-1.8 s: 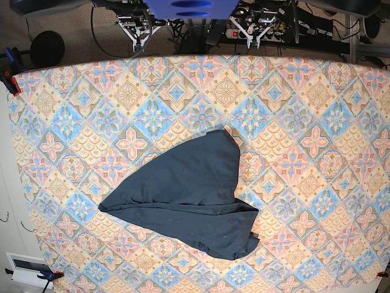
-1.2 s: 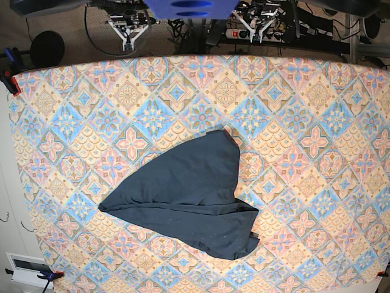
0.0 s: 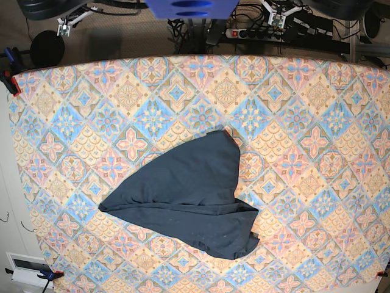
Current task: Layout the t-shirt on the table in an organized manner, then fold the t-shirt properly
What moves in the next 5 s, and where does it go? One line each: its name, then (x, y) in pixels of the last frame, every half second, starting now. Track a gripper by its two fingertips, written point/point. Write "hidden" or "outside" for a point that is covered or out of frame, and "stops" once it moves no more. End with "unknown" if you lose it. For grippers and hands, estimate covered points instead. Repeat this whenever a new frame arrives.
dark blue t-shirt: (192, 197) (192, 197) (192, 197) (192, 197) (192, 197) (192, 197) (192, 197) (193, 193) (195, 186) (195, 182) (195, 182)
robot's left gripper: (272, 17)/(271, 17) (270, 52)/(270, 52) (269, 95)/(269, 95) (262, 112)/(262, 112) (267, 110)/(267, 110) stops
robot's right gripper: (76, 20)/(76, 20) (51, 61)/(51, 61) (82, 111)/(82, 112) (133, 168)/(133, 168) (163, 189)/(153, 194) (156, 195)/(148, 200) (171, 190)/(163, 196) (164, 170)/(164, 170) (183, 137)/(183, 137) (172, 125)/(165, 133) (158, 171)/(148, 179)

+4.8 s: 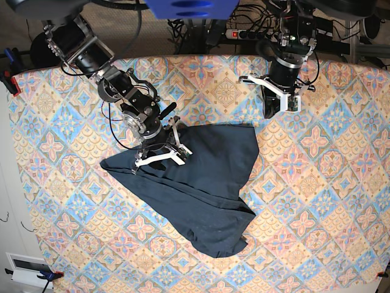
dark blue t-shirt: (195, 182) (195, 182) (195, 182) (195, 182) (195, 182) (195, 182) (194, 190) (172, 202) (101, 194) (62, 181) (75, 174)
robot's right gripper: (164, 157)/(156, 167) (152, 181)/(142, 189) (146, 174)/(136, 182) (133, 198)/(132, 199) (140, 179)/(132, 184) (151, 166)/(135, 178) (135, 180)/(134, 180) (109, 220)/(108, 221) (24, 236)/(23, 236) outside (43, 174)/(42, 174)

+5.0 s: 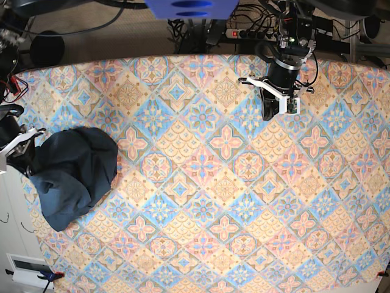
dark blue t-shirt: (75, 174) (97, 161) (132, 146) (141, 140) (141, 140) (141, 140) (157, 145) (196, 159) (235, 172) (230, 171) (230, 170)
robot's left gripper: (265, 113)/(265, 113) (266, 114)/(266, 114) (281, 113)/(270, 112) (268, 132)/(257, 131) (233, 145)/(220, 140) (209, 158)/(199, 148) (186, 135)/(186, 134) (244, 196)/(243, 195) (328, 193)/(327, 192) (327, 168)/(307, 151) (293, 188)/(275, 180)
robot's right gripper: (43, 174)/(42, 174) (150, 125)/(149, 125) (211, 128)/(207, 133) (146, 165)/(135, 173) (112, 170)/(101, 177) (111, 168)/(100, 175) (104, 171)/(92, 177) (105, 168)/(93, 174) (125, 154)/(114, 162) (141, 145)/(132, 155) (142, 156)/(132, 167)

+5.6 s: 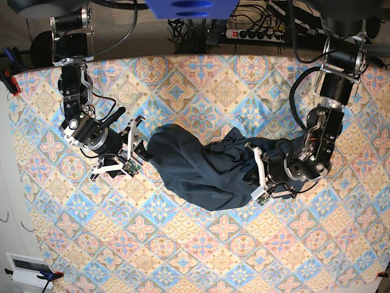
dark blue t-shirt: (230, 170) (232, 170) (232, 170) (232, 170) (232, 170) (232, 170) (232, 170) (232, 170) (233, 170) (234, 171) (212, 172)
robot's left gripper: (249, 175)/(249, 175) (280, 137)/(280, 137) (278, 136)/(278, 136) (278, 137)/(278, 137) (278, 137)/(278, 137) (275, 137)/(275, 137) (275, 137)/(275, 137) (275, 137)/(275, 137) (273, 137)/(273, 137) (273, 137)/(273, 137) (284, 147)/(284, 147)
robot's right gripper: (141, 155)/(131, 166) (152, 146)/(143, 155) (167, 176)/(157, 184) (171, 173)/(161, 179) (179, 164)/(179, 165) (175, 170)/(163, 179) (189, 155)/(177, 167) (191, 159)/(178, 171) (183, 168)/(171, 182) (184, 182)/(184, 183) (143, 195)/(142, 195)

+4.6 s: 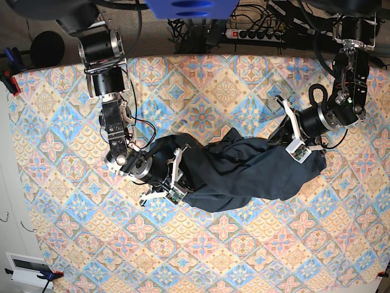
dark blue t-shirt: (235, 172) (206, 172) (178, 172) (149, 172) (149, 171) (148, 171) (159, 169) (187, 165) (209, 162) stops
robot's left gripper: (273, 137)/(273, 137) (289, 152)/(289, 152) (263, 187)/(262, 187) (186, 211)/(173, 206) (194, 215)/(180, 213) (183, 189)/(171, 183) (215, 217)/(215, 216) (303, 205)/(303, 204) (315, 142)/(315, 142) (318, 142)/(305, 137) (313, 141)/(300, 137)
robot's right gripper: (186, 187)/(186, 188) (124, 194)/(123, 194) (109, 162)/(108, 163) (110, 152)/(110, 152) (107, 155)/(106, 155) (106, 155)/(106, 155) (85, 159)/(85, 160) (74, 167)/(73, 167) (106, 134)/(106, 134) (135, 133)/(126, 141) (149, 135)/(141, 147)

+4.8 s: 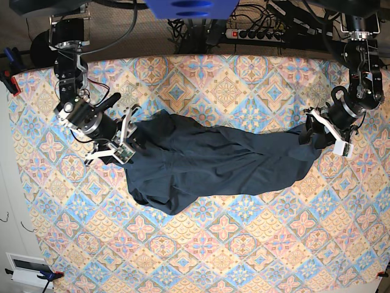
dark blue t-shirt: (209, 162) (209, 162) (209, 162) (210, 162) (197, 155) (176, 153) (167, 153) (167, 155) (172, 187) (180, 249) (166, 278)
robot's left gripper: (315, 142)/(301, 138) (313, 141)/(300, 137) (313, 141)/(300, 137) (313, 141)/(300, 137) (318, 143)/(305, 138) (273, 131)/(261, 125) (226, 107)/(214, 99) (224, 114)/(224, 114) (299, 221)/(298, 221) outside outside
robot's right gripper: (139, 146)/(129, 157) (147, 133)/(139, 145) (141, 151)/(135, 161) (138, 159)/(137, 160) (90, 163)/(89, 164) (64, 164)/(63, 164) (68, 164)/(66, 164) (67, 164)/(66, 165) (58, 215)/(57, 215) (62, 284)/(61, 285) outside

